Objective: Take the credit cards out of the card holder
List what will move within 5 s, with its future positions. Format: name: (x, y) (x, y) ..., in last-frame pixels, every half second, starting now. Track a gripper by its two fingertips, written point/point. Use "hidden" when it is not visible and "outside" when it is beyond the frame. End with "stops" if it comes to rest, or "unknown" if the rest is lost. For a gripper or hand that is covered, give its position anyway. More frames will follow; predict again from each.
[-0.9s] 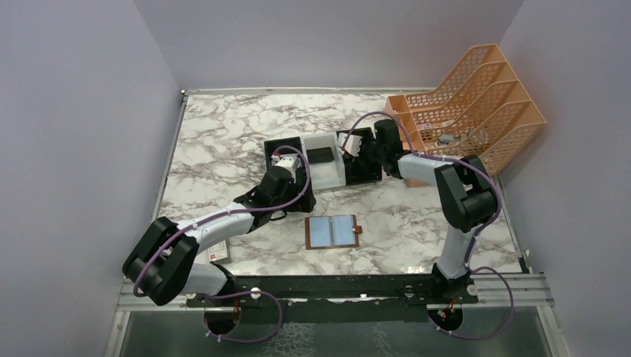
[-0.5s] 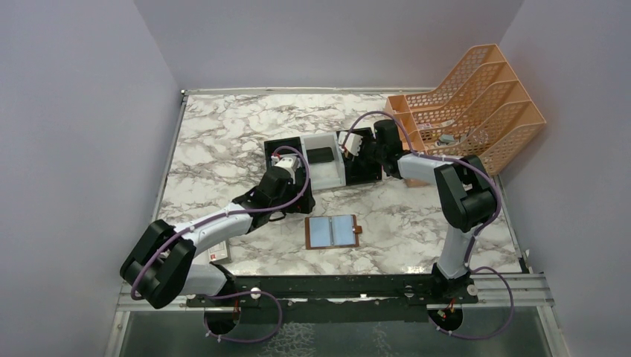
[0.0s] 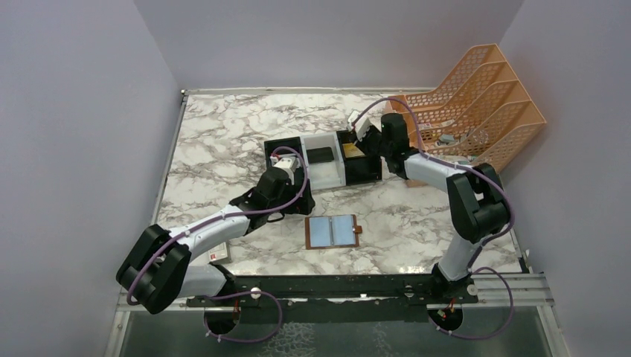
robot's left gripper: (291, 201)/(315, 203) (294, 211)/(316, 213) (304, 222)/(322, 224) (307, 227)/(326, 230) (308, 229)/(326, 231) (311, 233)/(325, 235) (314, 233)/(323, 234) (321, 234)/(323, 234) (326, 232)/(326, 232) (325, 232)/(325, 232) (299, 221)/(320, 225)
robot's right gripper: (353, 141)/(357, 135) (349, 145)/(354, 143) (345, 204)/(350, 203) (350, 218)/(355, 217) (350, 231)/(355, 230) (352, 233)/(357, 232) (351, 237)/(356, 237) (349, 235)/(350, 235) (344, 234)/(348, 234) (343, 231)/(348, 230) (350, 206)/(366, 201)

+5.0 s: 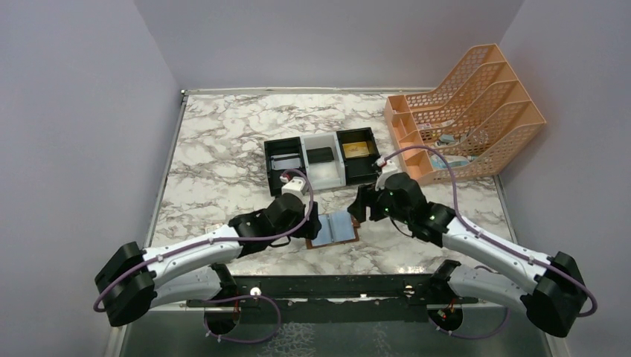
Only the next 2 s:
robot's left gripper: (300, 221)/(321, 225) (280, 191)/(308, 198) (236, 163)/(267, 159) (227, 163)/(260, 160) (232, 161)/(265, 158)
robot's right gripper: (349, 208)/(365, 203) (374, 164)/(403, 156) (404, 129)/(435, 128) (400, 119)/(429, 112) (406, 121)/(436, 116)

